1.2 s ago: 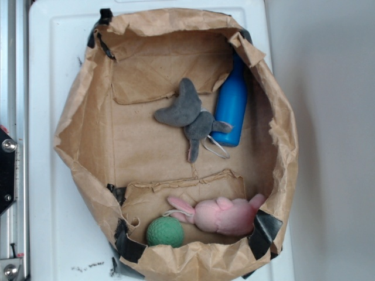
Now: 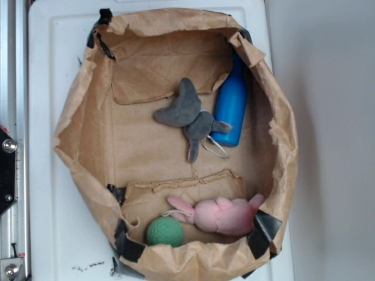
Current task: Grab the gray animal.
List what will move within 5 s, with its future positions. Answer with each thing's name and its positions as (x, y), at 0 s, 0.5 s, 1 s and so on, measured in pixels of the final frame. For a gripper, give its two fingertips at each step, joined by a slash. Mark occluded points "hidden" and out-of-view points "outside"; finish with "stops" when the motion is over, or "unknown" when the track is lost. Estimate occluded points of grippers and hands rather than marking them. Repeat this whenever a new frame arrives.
black robot gripper: outside outside outside (152, 45)/(189, 64) (155, 68)/(192, 88) (159, 91)/(195, 113) (168, 102)/(202, 123) (178, 109)/(211, 128) (190, 116)/(213, 129) (194, 117)/(209, 124) (190, 98)/(208, 104)

